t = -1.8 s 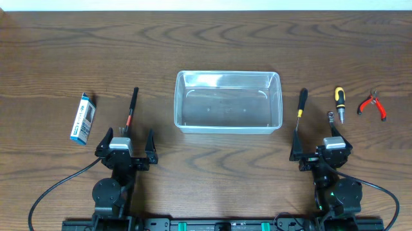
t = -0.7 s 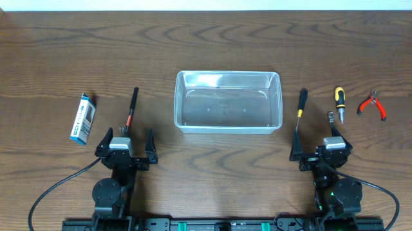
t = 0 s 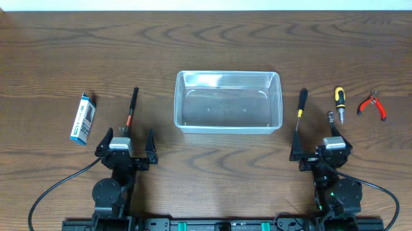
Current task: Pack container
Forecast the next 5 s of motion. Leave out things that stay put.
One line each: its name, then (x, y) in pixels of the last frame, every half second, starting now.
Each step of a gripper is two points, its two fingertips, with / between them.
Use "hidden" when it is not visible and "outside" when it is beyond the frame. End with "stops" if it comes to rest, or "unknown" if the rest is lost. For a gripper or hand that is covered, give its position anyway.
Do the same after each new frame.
thin black and yellow screwdriver: (301, 108) (301, 108) (301, 108) (301, 108) (301, 108) (301, 108) (301, 108) (301, 107) (301, 106) (305, 90) (274, 94)
robot's left gripper: (117, 130)/(151, 131) (118, 136)/(150, 135) (113, 151)/(148, 147) (114, 138)/(149, 135) (115, 138)/(150, 135) (115, 138)/(150, 135) (114, 138)/(150, 135) (114, 138)/(150, 135) (114, 138)/(150, 135) (107, 137)/(143, 133) (105, 137)/(142, 133)
robot's right gripper: (295, 131)/(330, 127) (290, 139)/(321, 137) (309, 141)/(348, 146) (304, 103)/(338, 115) (291, 101)/(320, 112) (290, 99)/(316, 110) (294, 99)/(314, 108) (300, 104)/(307, 107) (301, 104)/(304, 105) (303, 88)/(306, 89) (252, 71)/(254, 68)

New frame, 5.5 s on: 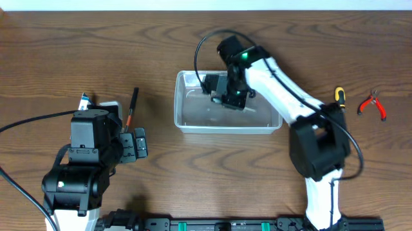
thin black and yellow screwdriver: (232, 105) (232, 109) (232, 114) (231, 119) stops
stubby yellow and black screwdriver: (340, 104) (340, 104) (340, 104) (340, 104) (340, 104) (340, 104) (340, 104) (340, 104) (339, 104) (338, 104) (332, 71)
robot's left gripper: (105, 138)/(142, 134) (65, 130)/(107, 118) (61, 126)/(103, 113) (60, 124)/(102, 112) stops
robot's right gripper: (227, 107)/(228, 104) (227, 111)/(228, 107) (225, 111)/(229, 97) (332, 60)/(373, 56) (349, 97)/(383, 102) (330, 99)/(360, 98) (324, 106)/(352, 105) (327, 107)/(347, 108) (332, 108)/(342, 109) (335, 108)/(339, 108) (331, 74)/(335, 74)

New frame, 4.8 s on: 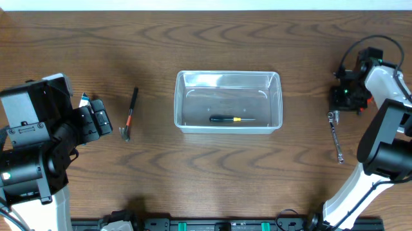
stubby yellow and black screwdriver: (337, 104) (291, 69) (235, 94) (236, 105) (237, 112) stops
robot's left gripper: (60, 123)/(102, 111) (60, 123)/(102, 111) (61, 125)/(103, 114) (61, 125)/(103, 114) (61, 125)/(103, 114) (66, 123)/(108, 114) (77, 123)/(119, 117) stops
robot's right gripper: (333, 106)/(337, 106) (271, 61)/(275, 57) (238, 106)/(239, 102) (237, 109)/(242, 97) (297, 61)/(334, 42) (357, 115)/(406, 123) (331, 146)/(370, 159) (321, 128)/(352, 130) (327, 131)/(358, 133) (321, 136)/(350, 139) (315, 134)/(341, 138)

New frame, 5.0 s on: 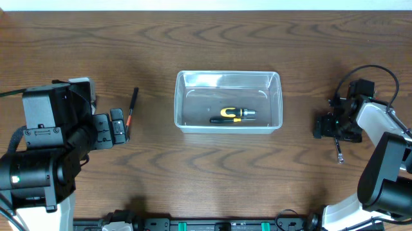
silver wrench: (335, 137) (335, 138) (332, 138) (329, 138) (328, 138) (330, 134) (312, 110) (255, 73) (236, 94) (233, 104) (234, 104)
robot's right gripper: (315, 134)/(342, 138) (321, 135)/(336, 137) (324, 136)/(332, 137) (326, 136)/(330, 137) (327, 136)/(328, 136) (327, 136)/(328, 136) (330, 82)/(331, 82) (247, 66)/(247, 65) (232, 96)/(232, 95) (227, 108)/(230, 94) (278, 43)/(309, 23)

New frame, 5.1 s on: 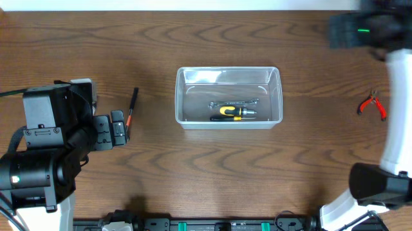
red-handled pliers: (372, 105) (372, 105) (372, 105) (372, 105) (370, 102) (369, 100) (360, 84) (285, 62) (241, 86) (240, 99) (241, 99)
robot's right gripper: (339, 34)/(380, 33) (359, 75)/(387, 95) (350, 90)/(374, 109) (348, 93)/(372, 110) (355, 96)/(367, 104) (360, 100)/(361, 100) (350, 89)/(351, 89) (261, 50)/(261, 50) (239, 100)/(239, 99) (236, 108)/(241, 101) (239, 71)/(261, 46)

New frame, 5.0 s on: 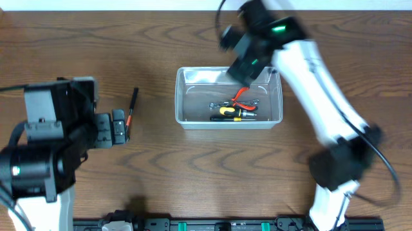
robot's left gripper: (78, 120)/(121, 118) (104, 107)/(137, 109) (116, 125)/(145, 128) (119, 134)/(147, 137) (116, 134)/(145, 135) (111, 135)/(140, 135) (114, 137)/(142, 137) (116, 137)/(140, 136) (123, 136)/(133, 135) (126, 135)/(129, 135) (127, 137)/(129, 137)
robot's right gripper: (239, 71)/(261, 46) (349, 34)/(397, 24) (359, 35)/(407, 29) stops

